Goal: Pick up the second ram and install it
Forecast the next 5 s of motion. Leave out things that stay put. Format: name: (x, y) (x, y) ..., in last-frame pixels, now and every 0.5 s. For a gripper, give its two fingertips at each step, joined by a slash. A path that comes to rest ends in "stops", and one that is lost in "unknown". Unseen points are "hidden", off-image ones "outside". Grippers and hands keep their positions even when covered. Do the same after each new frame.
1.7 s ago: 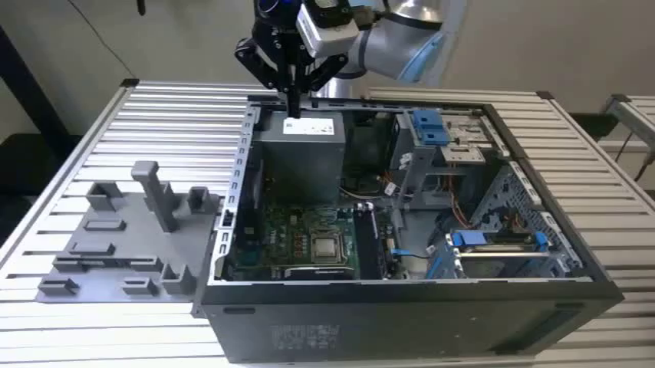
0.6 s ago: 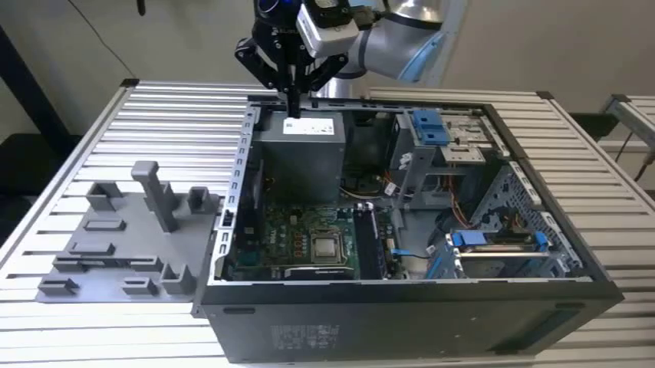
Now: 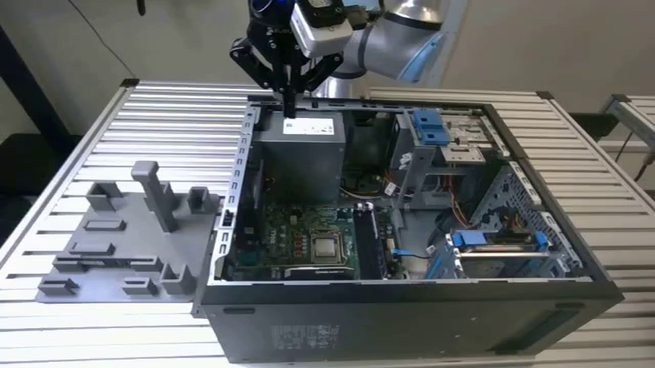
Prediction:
gripper: (291, 114)/(291, 114) (284, 113)/(283, 113) (277, 113)/(276, 113) (270, 113)/(270, 113) (263, 113)/(263, 113) (255, 113)/(254, 113) (247, 113)/(246, 113) (240, 113)/(240, 113) (234, 113)/(234, 113) (227, 113)/(227, 113) (221, 113)/(220, 113)

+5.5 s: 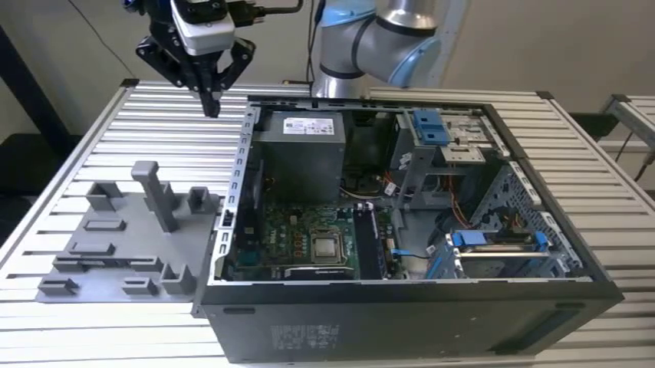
gripper: (214, 113)/(214, 113) (207, 112)/(207, 112) (199, 112)/(199, 112) (191, 112)/(190, 112) (182, 112)/(181, 112) (176, 112)/(175, 112) (168, 112)/(168, 112) (157, 112)/(157, 112) (147, 112)/(146, 112) (137, 112)/(137, 112) (128, 112)/(127, 112)

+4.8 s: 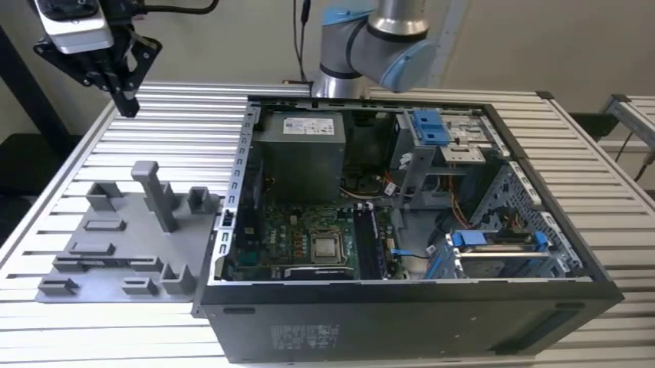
gripper: (131, 112)/(131, 112) (122, 112)/(121, 112) (113, 112)/(112, 112) (103, 113)/(103, 113) (95, 113)/(95, 113) (93, 113)/(93, 113) (92, 116)/(91, 116) (89, 123)/(88, 123) (87, 133)/(87, 133) (85, 145)/(85, 145) (83, 159)/(82, 159)

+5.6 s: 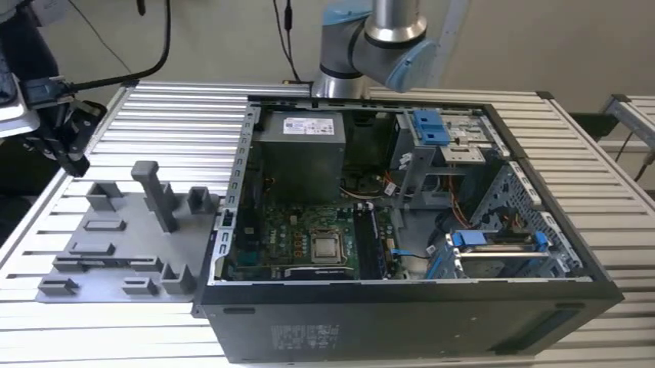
gripper: (80, 170)/(80, 170) (78, 176)/(78, 176) (75, 181)/(74, 181) (75, 181)/(74, 181) stops

